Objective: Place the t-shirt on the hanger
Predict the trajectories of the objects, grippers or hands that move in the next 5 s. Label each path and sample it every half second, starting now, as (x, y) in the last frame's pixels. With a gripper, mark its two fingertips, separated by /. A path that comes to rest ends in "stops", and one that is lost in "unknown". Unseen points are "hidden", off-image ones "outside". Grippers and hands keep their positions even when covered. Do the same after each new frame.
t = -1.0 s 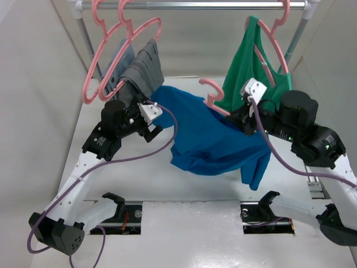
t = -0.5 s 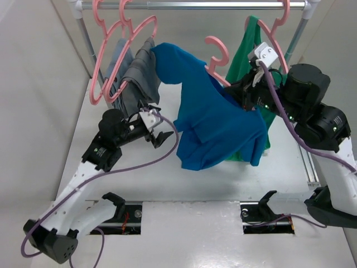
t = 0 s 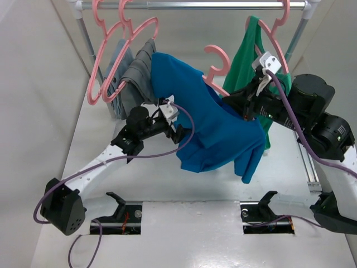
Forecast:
blue t-shirt: (209, 117) (209, 118) (214, 122) (224, 135) (224, 143) (229, 145) (233, 146) (232, 123) (234, 107) (231, 88) (230, 87)
pink plastic hanger: (210, 86) (212, 88) (224, 93) (230, 106) (229, 119) (237, 120) (242, 120) (237, 85) (250, 54) (255, 32) (254, 30)
robot's left gripper: (180, 112)/(192, 129) (191, 114)/(191, 114) (171, 107)/(171, 107) (167, 98)/(179, 116) (166, 95)/(177, 111) (161, 103)/(161, 103) (163, 108)/(163, 108) (160, 104)/(172, 120) (158, 105)/(171, 124) (158, 111)/(171, 129) (158, 112)/(171, 130)
robot's right gripper: (223, 96)/(224, 95) (220, 99)/(221, 98) (236, 102)/(237, 101) (243, 112)/(244, 111) (243, 128)/(244, 126) (257, 132)/(258, 131) (263, 134)/(264, 133) (253, 98)/(255, 97) (262, 71)/(263, 71) (262, 47)/(264, 47) (258, 43)/(259, 43)

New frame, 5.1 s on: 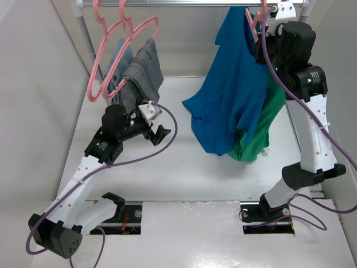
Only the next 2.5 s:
pink plastic hanger: (254, 29) (251, 37) stops
robot's left gripper: (158, 112)/(171, 130) (158, 113)/(170, 131) (157, 113)/(170, 131) (145, 130)/(160, 145) (129, 134)/(148, 143) (126, 133)/(145, 141)
robot's right gripper: (256, 44)/(257, 44) (247, 52)/(266, 50) (251, 55)/(280, 46) (211, 127)/(226, 106) (218, 158)/(234, 147) (225, 157)/(243, 154)

